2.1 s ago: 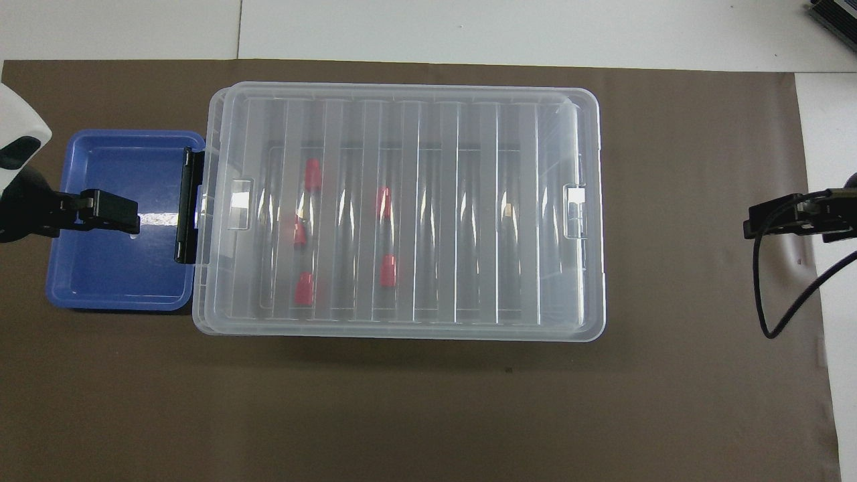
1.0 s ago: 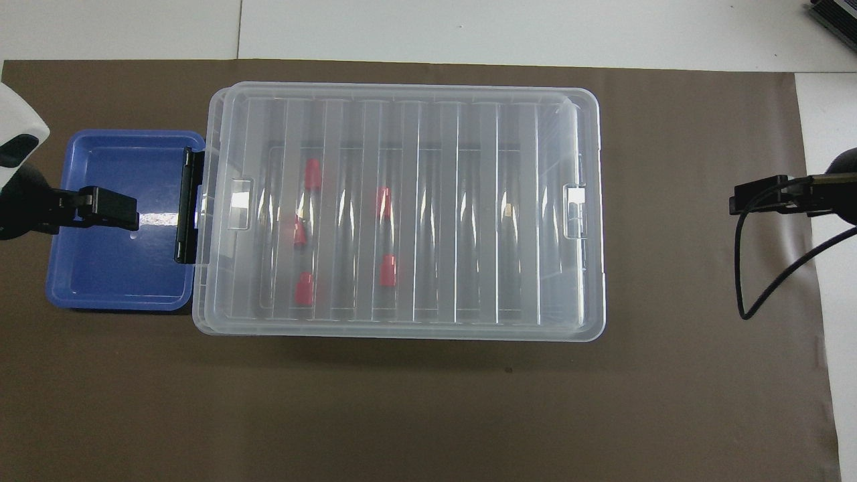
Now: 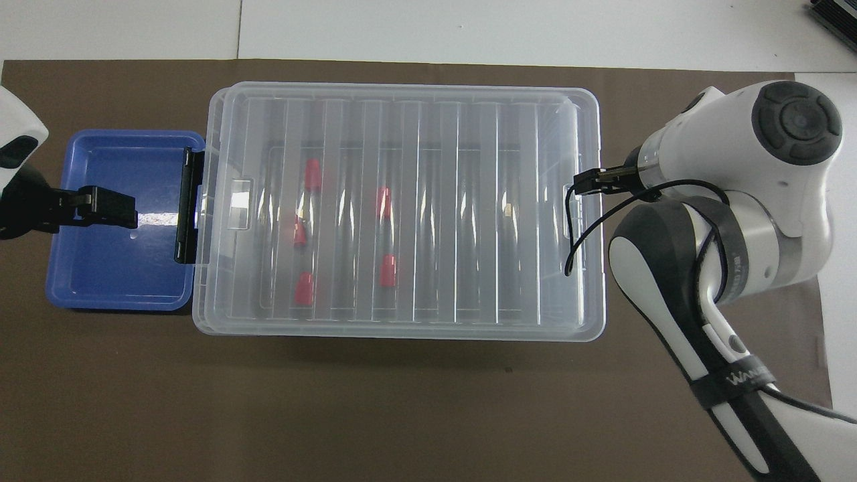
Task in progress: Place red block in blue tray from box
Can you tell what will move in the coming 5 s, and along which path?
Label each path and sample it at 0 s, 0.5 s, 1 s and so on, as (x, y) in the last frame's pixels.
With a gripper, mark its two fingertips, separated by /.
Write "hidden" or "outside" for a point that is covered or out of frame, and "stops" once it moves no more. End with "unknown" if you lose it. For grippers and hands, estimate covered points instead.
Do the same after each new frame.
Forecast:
clear plastic box lid: (402, 210) (402, 210) (412, 210) (457, 209) (491, 210) (510, 210) (518, 212) stops
robot's left gripper: (128, 217)/(53, 223) (126, 217)/(51, 223) (127, 215)/(53, 221) (138, 214)/(66, 218) (191, 198)/(127, 215) (265, 187)/(211, 212) (286, 187)/(238, 211) (300, 210)/(254, 229) (320, 222)/(276, 236) (310, 227)/(284, 235) (287, 225)/(270, 231)
robot's right gripper: (643, 183)/(587, 187) (637, 189)/(583, 193) (660, 186)/(605, 189) (688, 183)/(631, 186) (729, 189)/(669, 190) (747, 193)/(686, 192) (758, 193)/(696, 193) (768, 191)/(704, 191) (785, 198)/(718, 190) (834, 216)/(758, 205) (830, 216)/(755, 206)

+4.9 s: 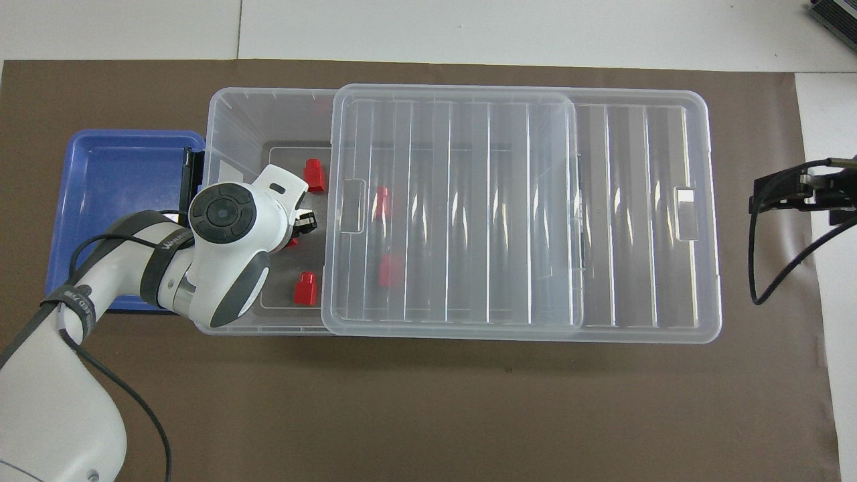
red block: (288, 234) (262, 212) (210, 188) (100, 186) (67, 191) (94, 194) (125, 201) stops
robot's left gripper: (292, 230)/(276, 234) (271, 204)/(252, 213) (221, 176)/(203, 188) (116, 177)/(92, 183) (81, 184)/(59, 185) (101, 199)/(81, 197) (136, 203)/(119, 203) (141, 198)/(100, 199) (72, 178)/(8, 178) (104, 177)/(37, 170) (106, 188)/(33, 180)
robot's right gripper: (831, 216)/(755, 206) (828, 216)/(752, 206) (828, 216)/(752, 206) (828, 216)/(752, 206) (828, 216)/(752, 206) (817, 216)/(743, 205) stops

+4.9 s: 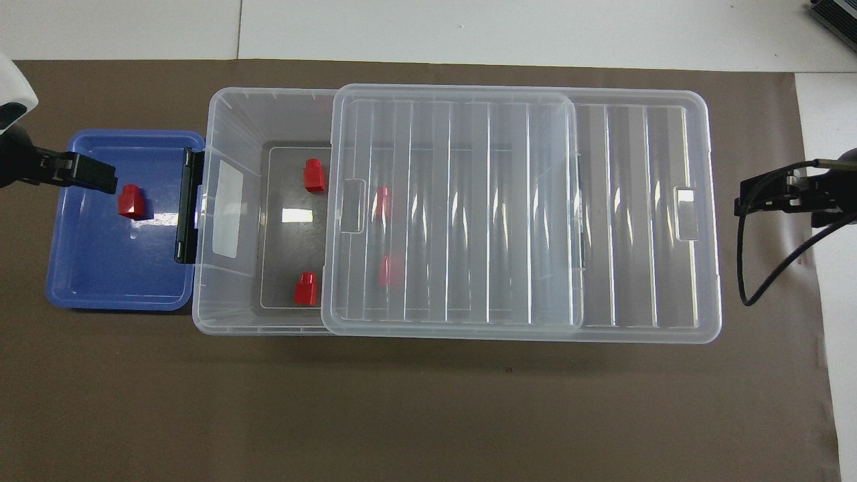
clear plastic box lid: (521, 212) (521, 212) (521, 212) (519, 212) (506, 212) (473, 211) (439, 210) (420, 210) (406, 210) stops
robot's left gripper: (106, 183)/(34, 175) (118, 196)/(42, 185) (114, 199)/(35, 189) (111, 199)/(32, 189) (112, 198)/(33, 188) (106, 206)/(27, 198) stops
robot's right gripper: (813, 218)/(740, 207) (808, 212)/(755, 208) (772, 191)/(772, 191) (721, 182)/(720, 182) (694, 181)/(694, 181) (666, 181)/(665, 181) (631, 184)/(631, 184) (610, 187)/(610, 187) (602, 188)/(601, 188) stops

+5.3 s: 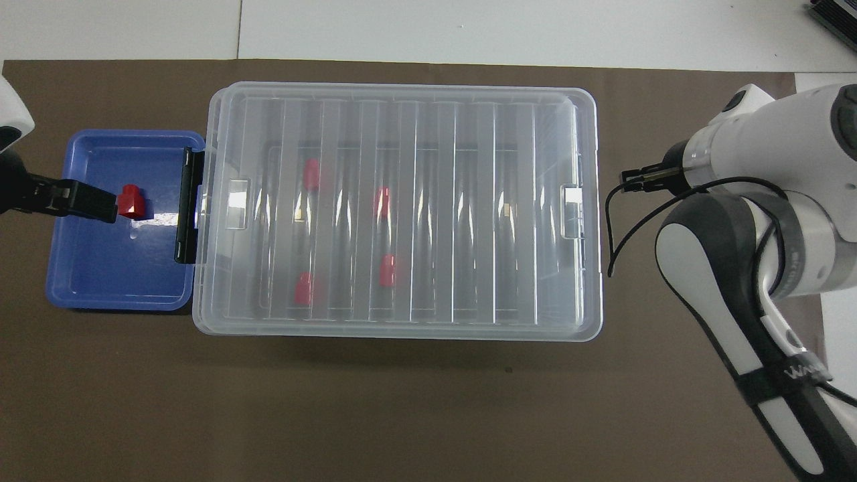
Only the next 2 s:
robot's right gripper: (663, 183)/(635, 186) (787, 214)/(719, 208) (845, 241)/(772, 230) (835, 235)/(761, 229) (824, 232)/(750, 228)

